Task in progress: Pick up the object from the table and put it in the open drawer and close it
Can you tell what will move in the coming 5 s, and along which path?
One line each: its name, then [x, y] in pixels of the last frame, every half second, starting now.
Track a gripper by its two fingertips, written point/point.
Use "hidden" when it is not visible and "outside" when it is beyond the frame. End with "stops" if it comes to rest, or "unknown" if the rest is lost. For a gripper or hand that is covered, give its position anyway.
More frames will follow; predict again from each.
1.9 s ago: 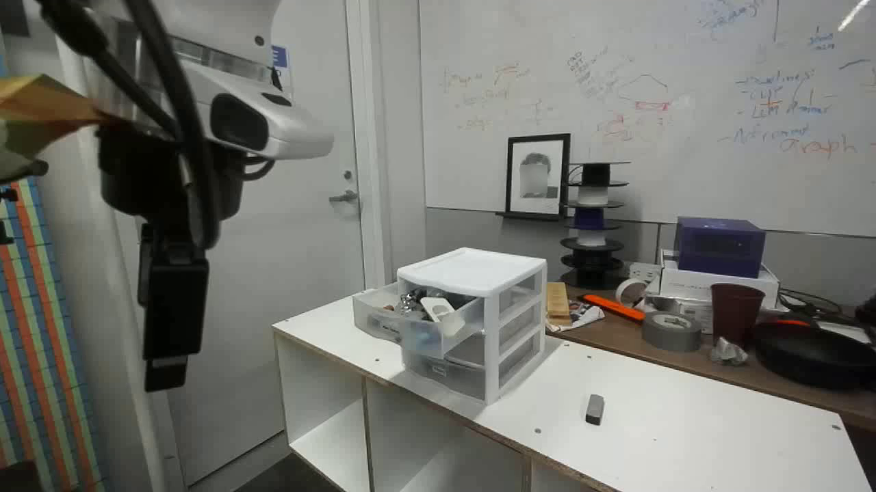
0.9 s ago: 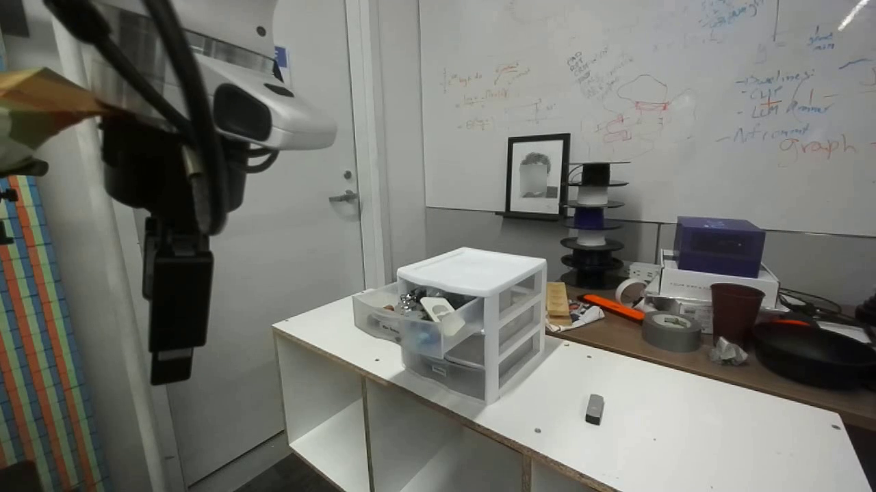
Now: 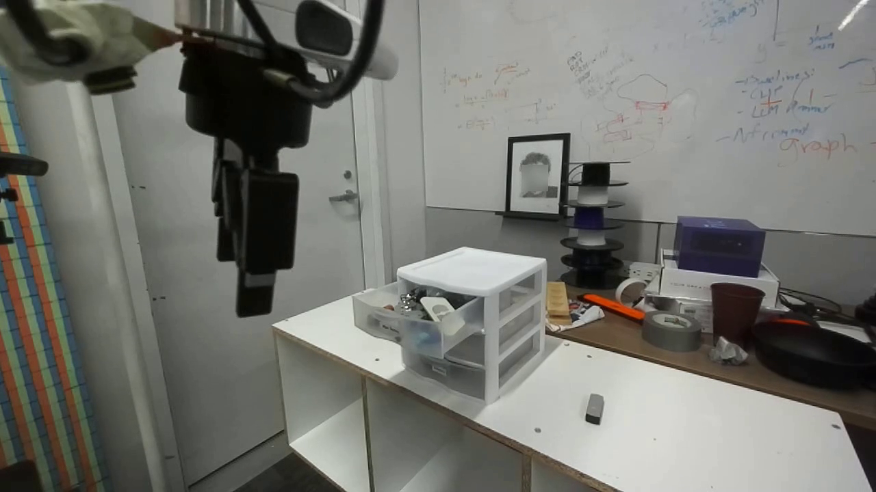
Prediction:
gripper: [249, 314]/[229, 264] [296, 302]/[259, 256] [296, 303]/[258, 257] [350, 294]/[306, 252] [458, 296]/[397, 259] [561, 323]/[496, 288] [625, 369]/[555, 333] [653, 401]/[583, 367] [643, 402]/[578, 373] [631, 427]/[571, 398] [610, 420]/[585, 408]

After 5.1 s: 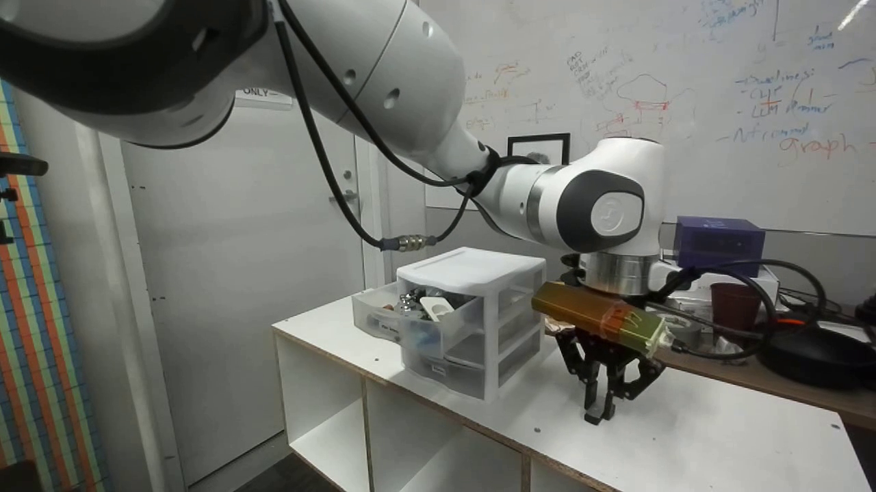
small grey block: [594, 409] [590, 406] [581, 365] [545, 302] [492, 305] [438, 308] [391, 311] [391, 313] [391, 313] hidden hidden
gripper: [607, 418]/[588, 409] [600, 417]/[586, 410] [595, 375]/[581, 369] [557, 307]/[543, 303] [471, 286]/[458, 283] [408, 304]/[396, 301] [409, 311]/[374, 304] [416, 276]/[360, 266] [387, 274]/[334, 259] [368, 329]/[317, 305] [383, 349]/[330, 325]

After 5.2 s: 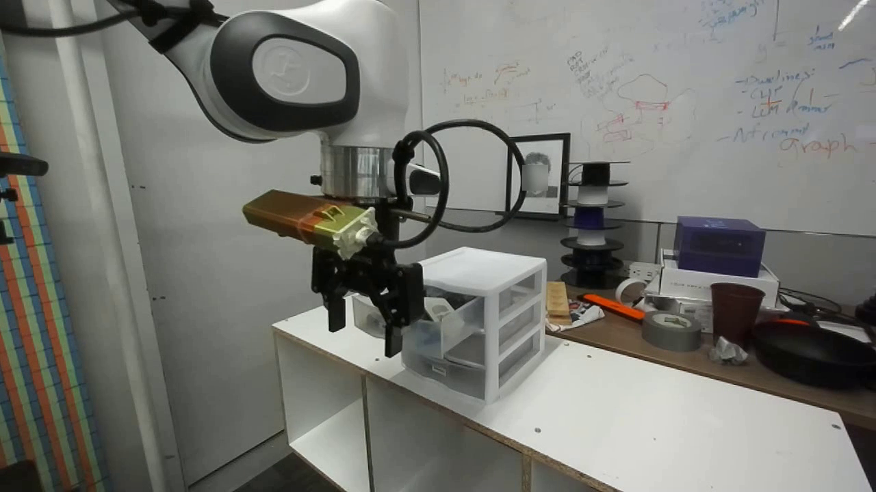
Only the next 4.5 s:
translucent plastic drawer: [422, 314] [422, 314] [424, 314] [427, 313] [439, 307] [451, 301] [464, 295] stops
gripper: [391, 353]/[338, 331] [383, 359]/[360, 350] [383, 347]/[379, 345] [392, 349]/[387, 346] [409, 329]/[405, 327] [434, 305]/[429, 303] [433, 304]/[424, 301] [419, 279]/[407, 275] [391, 252]/[361, 244] [334, 270]/[284, 253]

